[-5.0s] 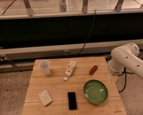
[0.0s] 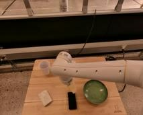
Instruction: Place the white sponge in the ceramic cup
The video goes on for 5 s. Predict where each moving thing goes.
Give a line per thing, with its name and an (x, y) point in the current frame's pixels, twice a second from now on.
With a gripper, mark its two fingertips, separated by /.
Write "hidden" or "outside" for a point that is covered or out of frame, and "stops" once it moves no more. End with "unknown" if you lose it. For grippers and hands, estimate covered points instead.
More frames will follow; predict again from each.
robot's right gripper: (73, 90)/(62, 78) (67, 93)/(54, 82) (64, 96)/(51, 86) (62, 97)/(49, 88) (61, 97)/(48, 89) (59, 99)/(46, 91) (59, 99)/(45, 92) (58, 99)/(45, 93) (58, 99)/(44, 93) (57, 99)/(44, 94) (57, 100)/(43, 94)

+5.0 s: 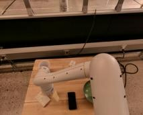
white sponge: (43, 99) (43, 99) (42, 100) (42, 100) (41, 100) (41, 100) (41, 100) (40, 101) (40, 101) stops
robot's right gripper: (57, 100)/(43, 94) (56, 100)/(43, 95) (56, 100)/(42, 95) (55, 100)/(42, 95) (55, 101)/(42, 95) (55, 101)/(41, 96) (54, 101)/(41, 96) (54, 101)/(40, 96) (54, 101)/(40, 96) (53, 101)/(40, 96) (53, 101)/(39, 96)

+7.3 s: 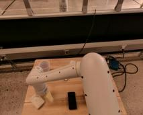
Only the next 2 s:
robot's right gripper: (51, 101)/(37, 96) (50, 101)/(36, 96) (50, 101)/(36, 96) (49, 101)/(34, 96) (46, 103)/(32, 97)

